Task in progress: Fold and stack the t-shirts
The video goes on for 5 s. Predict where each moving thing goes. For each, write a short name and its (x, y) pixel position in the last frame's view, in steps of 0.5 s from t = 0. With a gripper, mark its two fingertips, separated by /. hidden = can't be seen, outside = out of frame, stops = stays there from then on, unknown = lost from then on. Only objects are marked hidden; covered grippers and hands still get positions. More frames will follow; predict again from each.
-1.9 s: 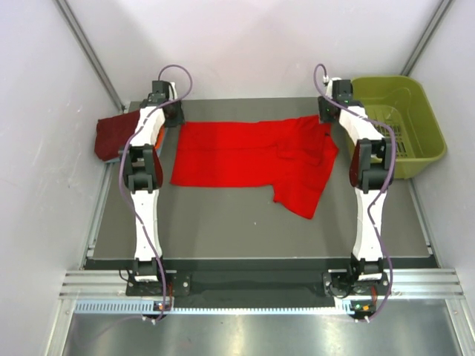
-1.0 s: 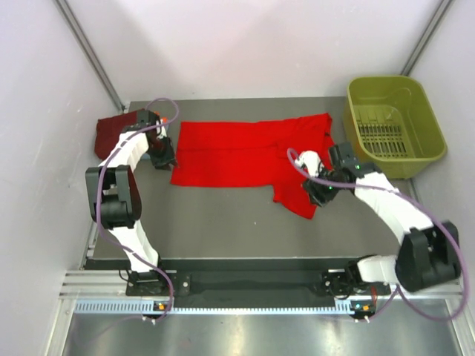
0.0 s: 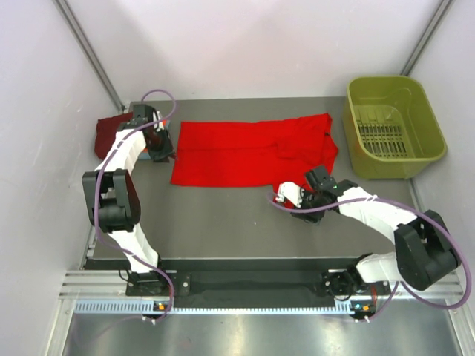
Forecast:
red t-shirt: (261, 156) (261, 156) (261, 156) (261, 156) (261, 156) (261, 156) (260, 154) (260, 151) (258, 144) stops
robot's left gripper: (170, 161)/(177, 158) (167, 164)/(173, 161) (161, 187)/(169, 182) (165, 188)/(171, 182) (168, 183)/(172, 179) (173, 182)/(176, 178) (177, 179)/(177, 179) (171, 156)/(171, 156) (172, 144)/(172, 144) (182, 129)/(182, 129) (182, 128)/(182, 128)
robot's right gripper: (307, 220)/(309, 208) (309, 220)/(311, 212) (311, 213)/(311, 213) (311, 213)/(311, 213) (311, 213)/(311, 213) (310, 210)/(310, 210) (312, 209)/(312, 209) (321, 177)/(321, 177) (323, 145)/(323, 145) (318, 118)/(318, 118) (316, 117)/(316, 117)

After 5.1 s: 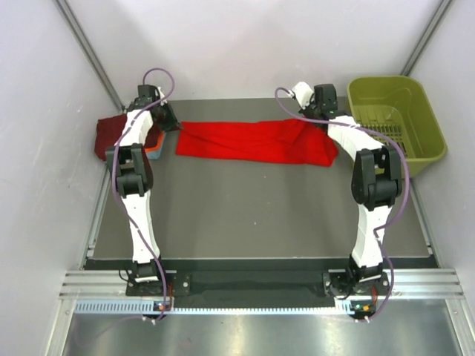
robot's left gripper: (182, 128)/(182, 128) (175, 129)/(182, 126) (190, 134)/(195, 131) (212, 150)/(215, 147) (211, 149)/(214, 147) (211, 150)/(214, 148) (211, 151)/(214, 149) stops
robot's right gripper: (317, 115)/(317, 115) (316, 114)/(316, 114) (313, 117)/(322, 110) (293, 132)/(301, 126) (285, 144)/(293, 140) (282, 129)/(289, 124) (284, 124)/(292, 121) (286, 132)/(295, 130) (284, 140)/(292, 139) (281, 123)/(289, 122) (281, 111)/(291, 109)

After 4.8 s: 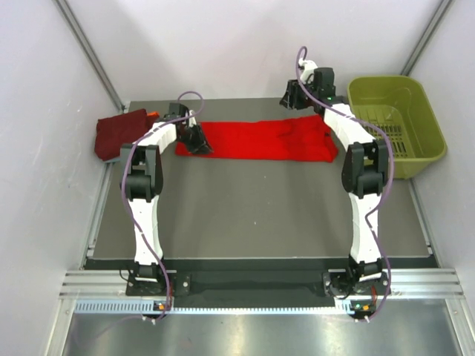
red t-shirt: (258, 139) (258, 139) (258, 139) (258, 139) (258, 139) (258, 139) (258, 140) (258, 142) (258, 144) (259, 153) (260, 160)
robot's left gripper: (209, 154)/(212, 151) (208, 155)/(212, 153) (208, 155)/(211, 153) (207, 156)/(211, 153) (207, 156)/(211, 154) (199, 147)/(205, 144) (173, 145)/(182, 141) (179, 151)/(180, 150) (185, 166)/(185, 166) (190, 183)/(190, 183) (193, 203)/(193, 203)
robot's right gripper: (280, 103)/(289, 102) (281, 129)/(290, 129) (284, 132)/(292, 133) (279, 125)/(287, 127) (271, 121)/(279, 123) (302, 113)/(313, 114) (303, 144)/(313, 145) (299, 146)/(310, 148) (293, 144)/(304, 145) (292, 141)/(302, 142) (286, 129)/(297, 131)

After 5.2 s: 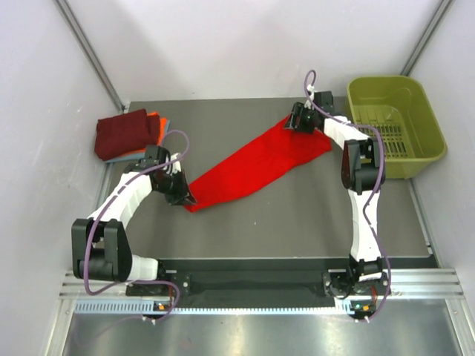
red t-shirt: (260, 162) (260, 162) (260, 162) (260, 162) (251, 158) (256, 159) (265, 161) (270, 164) stops
robot's left gripper: (196, 204)/(196, 204) (196, 202)/(196, 202) (196, 202)/(196, 202) (196, 202)/(196, 202) (202, 208)/(202, 208) (235, 217)/(235, 217) (268, 215)/(268, 215) (283, 217)/(285, 220) (267, 189)/(280, 202) (230, 206)/(242, 203) (233, 227)/(243, 221)
robot's right gripper: (284, 128)/(294, 130) (294, 118)/(306, 120) (313, 170)/(324, 176) (310, 153)/(318, 159) (299, 135)/(300, 135) (290, 121)/(291, 122) (290, 116)/(292, 117) (294, 112)/(301, 116) (308, 132)/(317, 139) (307, 195)/(315, 202) (293, 220)/(301, 226)

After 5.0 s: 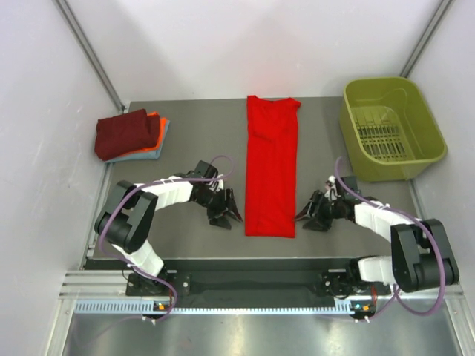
red t-shirt: (272, 166) (272, 166) (272, 166) (272, 166) (272, 160) (272, 142) stops
robot's left gripper: (232, 227)/(243, 222) (237, 226)/(246, 221) (246, 230)/(250, 227) (250, 227)/(250, 227) (251, 213)/(251, 213) (253, 173)/(253, 173) (255, 145)/(255, 145) (252, 141)/(252, 141) (251, 139)/(251, 139) (250, 135)/(253, 134) (237, 146)/(247, 142)
robot's right gripper: (295, 219)/(303, 226) (285, 223)/(292, 230) (288, 227)/(293, 231) (292, 229)/(292, 229) (297, 213)/(297, 213) (296, 164)/(296, 164) (292, 148)/(292, 148) (288, 141)/(288, 141) (289, 138)/(289, 138) (290, 137)/(291, 137) (292, 147)/(299, 150)

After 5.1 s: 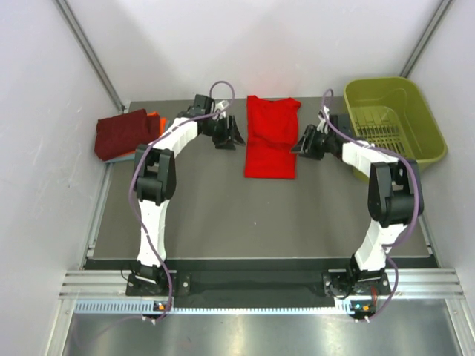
robot's left gripper: (237, 149)/(246, 145) (242, 169)/(250, 162) (245, 171)/(253, 165) (247, 175)/(253, 169) (251, 176)/(251, 176) (249, 163)/(249, 163) (248, 165)/(248, 165) (248, 165)/(248, 165) (248, 158)/(248, 158) (252, 148)/(252, 148) (253, 125)/(253, 125)
robot's right gripper: (292, 152)/(299, 155) (293, 169)/(300, 173) (292, 172)/(299, 177) (288, 172)/(294, 176) (291, 177)/(291, 177) (296, 169)/(296, 169) (298, 175)/(298, 175) (299, 173)/(299, 173) (299, 163)/(299, 163) (298, 156)/(298, 156) (298, 122)/(298, 122)

